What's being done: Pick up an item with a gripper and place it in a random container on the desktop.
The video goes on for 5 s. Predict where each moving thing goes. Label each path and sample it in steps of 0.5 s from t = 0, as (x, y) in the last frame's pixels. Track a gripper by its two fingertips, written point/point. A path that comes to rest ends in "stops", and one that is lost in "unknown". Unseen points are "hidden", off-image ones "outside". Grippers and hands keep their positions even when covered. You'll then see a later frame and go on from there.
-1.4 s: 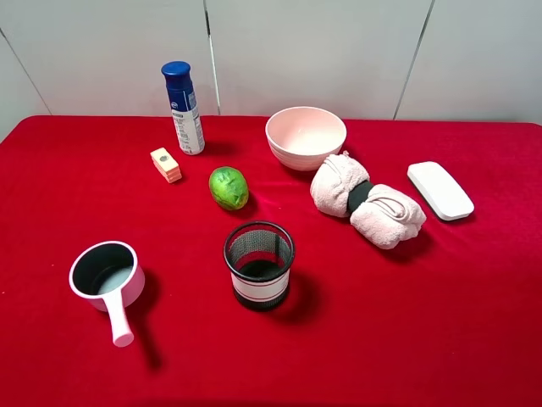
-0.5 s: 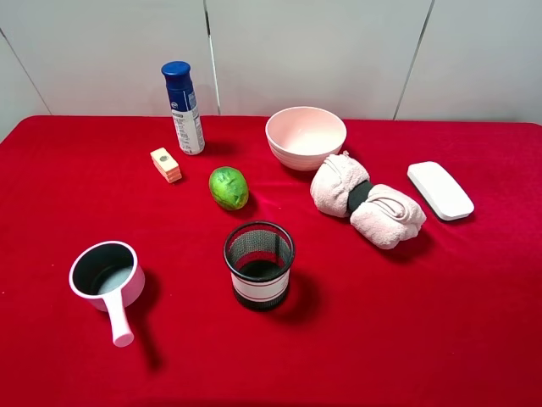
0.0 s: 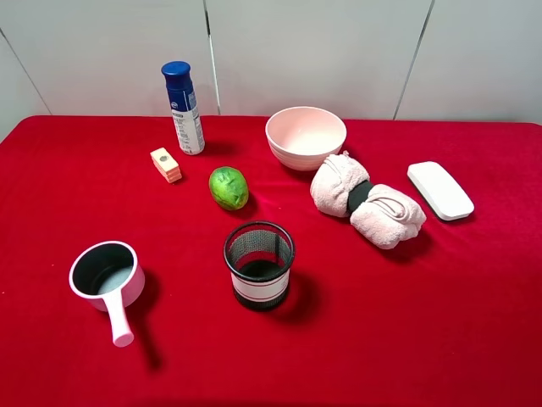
black robot gripper: outside outside outside (506, 122)/(540, 112) (468, 143)/(525, 132) (444, 167)/(500, 154) (431, 184)/(481, 172) (429, 193)/(475, 180) (426, 201)/(469, 188) (428, 205)/(463, 192) (432, 200)/(467, 187)

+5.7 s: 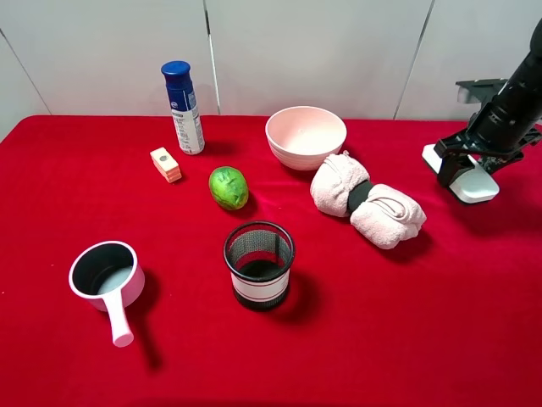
white rectangular board eraser: (460, 174) (466, 163) (420, 152) (375, 123) (330, 95) (314, 104) (312, 117) (314, 118) (311, 125) (306, 133) (305, 133)
black robot gripper: (444, 187)/(481, 173) (447, 177)/(488, 162) (403, 165)/(444, 149) (358, 136)/(396, 120) (313, 107)/(348, 90) (296, 113)/(331, 99) (295, 125)/(328, 110) (298, 127)/(331, 111) (295, 125)/(334, 110) (291, 122)/(338, 106) (300, 109)/(351, 91)

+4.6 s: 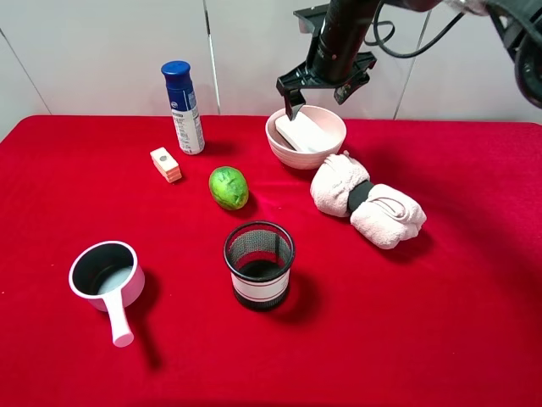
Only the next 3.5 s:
black robot gripper: (291, 120)/(340, 104) (304, 105)/(355, 86) (317, 98)/(373, 78) (377, 150)/(435, 120) (454, 196)/(531, 158) outside outside outside

